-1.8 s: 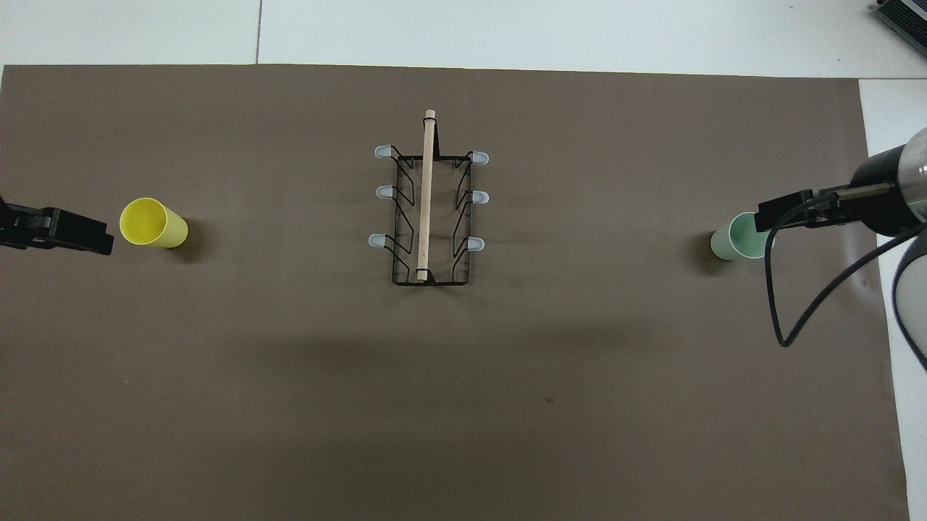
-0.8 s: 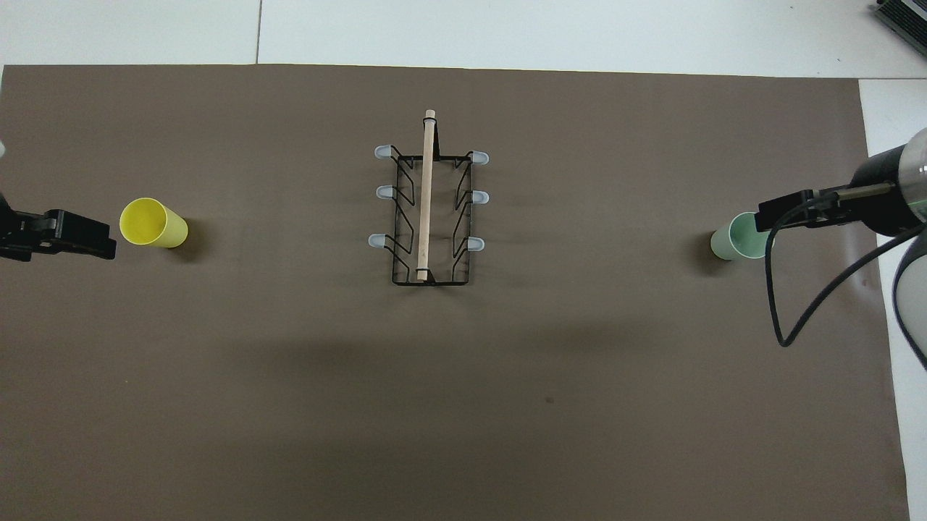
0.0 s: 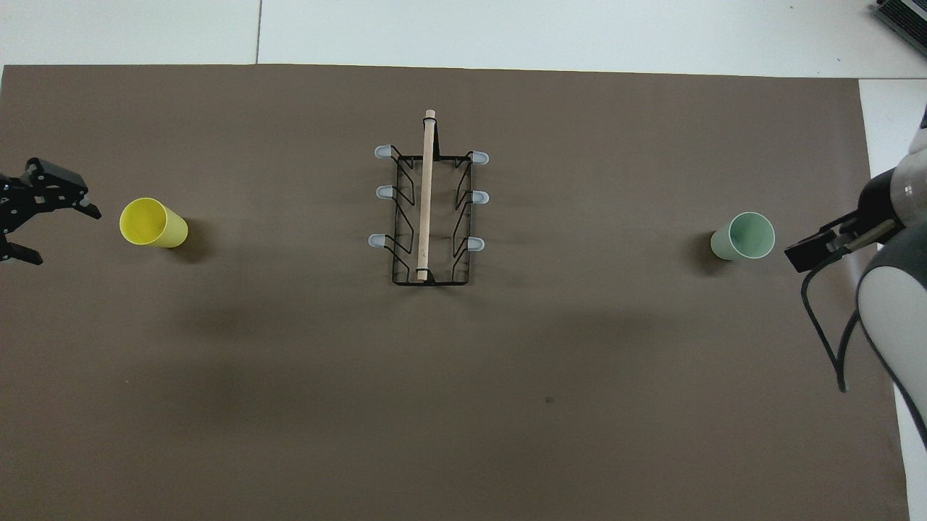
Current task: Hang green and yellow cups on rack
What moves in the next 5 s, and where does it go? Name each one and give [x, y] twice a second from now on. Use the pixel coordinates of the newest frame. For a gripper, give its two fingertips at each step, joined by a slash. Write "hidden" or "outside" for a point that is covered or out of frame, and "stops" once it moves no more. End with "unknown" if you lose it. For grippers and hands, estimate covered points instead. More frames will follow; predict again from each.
yellow cup: [154, 223] [154, 223] [154, 223] [154, 223] [154, 223] [154, 223] [154, 223] [202, 203] [202, 184] [220, 175] [275, 199]
robot's left gripper: [93, 213]/[39, 256] [79, 178]/[47, 232] [50, 169]/[51, 222] [89, 200]/[99, 244] [102, 199]/[115, 244] [128, 210]/[144, 257] [159, 204]/[179, 250] [194, 185]/[212, 225] [193, 168]/[208, 203] [214, 153]/[221, 193] [282, 170]/[272, 210]
robot's right gripper: [866, 218]/[798, 255] [816, 213]/[774, 270] [759, 195]/[744, 255] [737, 193]/[737, 250] [694, 214]/[710, 263] [711, 223]/[734, 268] [724, 222]/[746, 267] [736, 222]/[757, 266] [740, 227]/[755, 258] [744, 216]/[755, 250] [735, 212]/[737, 248]

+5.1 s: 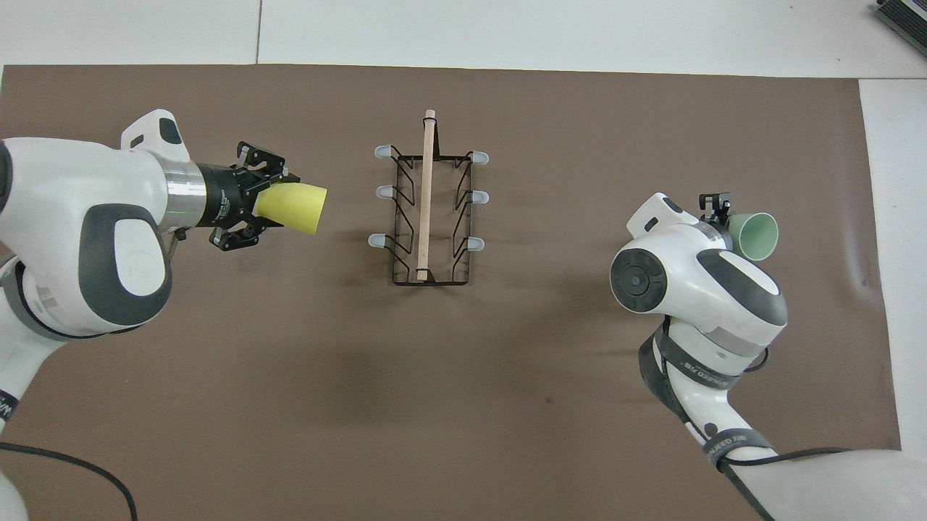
yellow cup: [290, 205] [339, 219] [379, 242] [393, 253] [386, 244] stops
green cup: [749, 236] [714, 245] [637, 239] [596, 212] [578, 192] [598, 194] [588, 218] [523, 222] [481, 228] [469, 236] [473, 246]
robot's left gripper: [296, 179]/[282, 218] [339, 189]/[316, 224] [376, 208]/[347, 239] [396, 219]/[359, 251] [385, 213]/[329, 243] [296, 199]/[230, 213] [170, 207]/[101, 212] [94, 210]/[17, 207] [104, 212]/[25, 204] [105, 218]/[26, 210] [104, 229]/[26, 222]
robot's right gripper: [729, 214]/[728, 251] [693, 227]/[681, 264] [645, 221]/[625, 258] [597, 191]/[568, 226] [575, 169]/[549, 209] [594, 164]/[572, 209] [577, 192]/[557, 234] [514, 196]/[490, 236] [466, 205]/[442, 240] [464, 209]/[441, 242] [468, 225]/[446, 257]

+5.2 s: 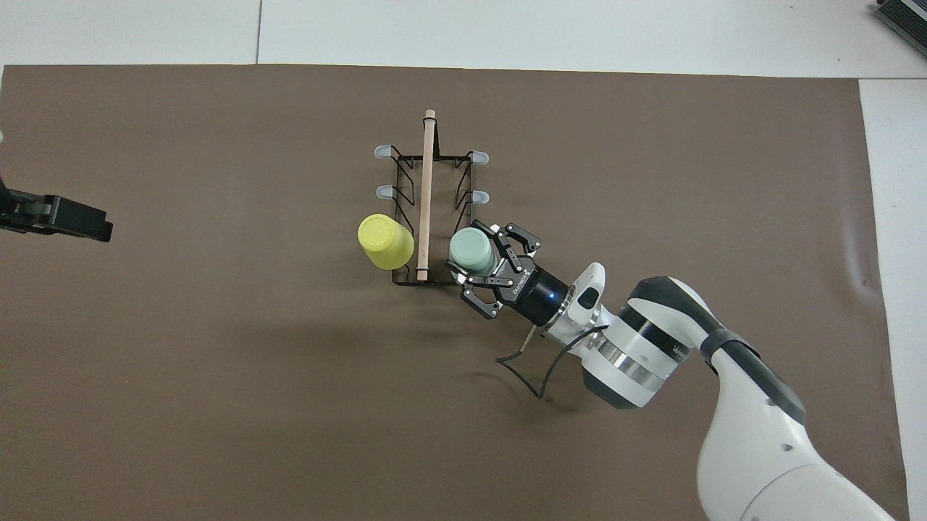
robot's right gripper: [470, 225]/[447, 260] [478, 221]/[448, 267] [498, 204]/[461, 251] [528, 180]/[490, 239] [618, 156]/[593, 230] [700, 186]/[690, 261] [790, 220]/[770, 288] [788, 246]/[731, 290] [792, 276]/[724, 286] [790, 273]/[722, 279] [746, 281]/[676, 284]

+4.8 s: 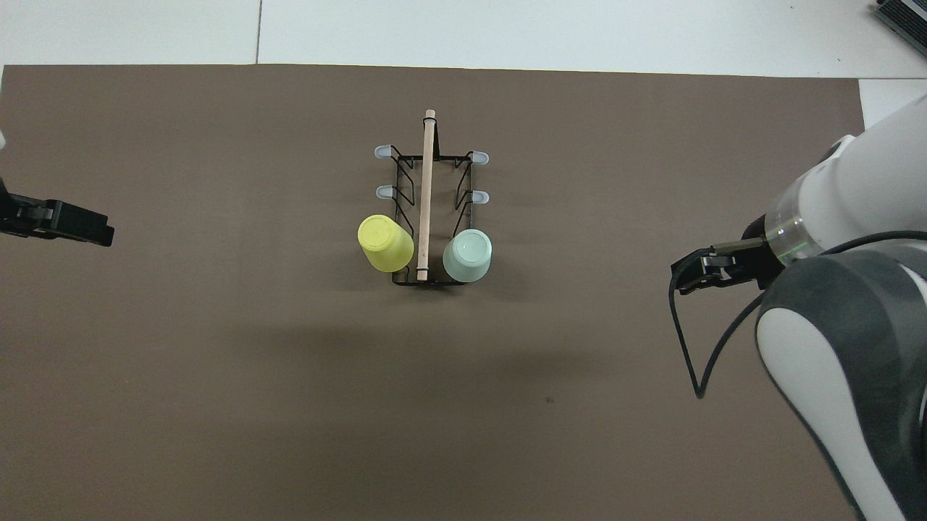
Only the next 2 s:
robot's right gripper: [757, 282]/[684, 286] [756, 255]/[687, 255] [770, 247]/[700, 247] [789, 244]/[717, 244] [791, 243]/[718, 243]

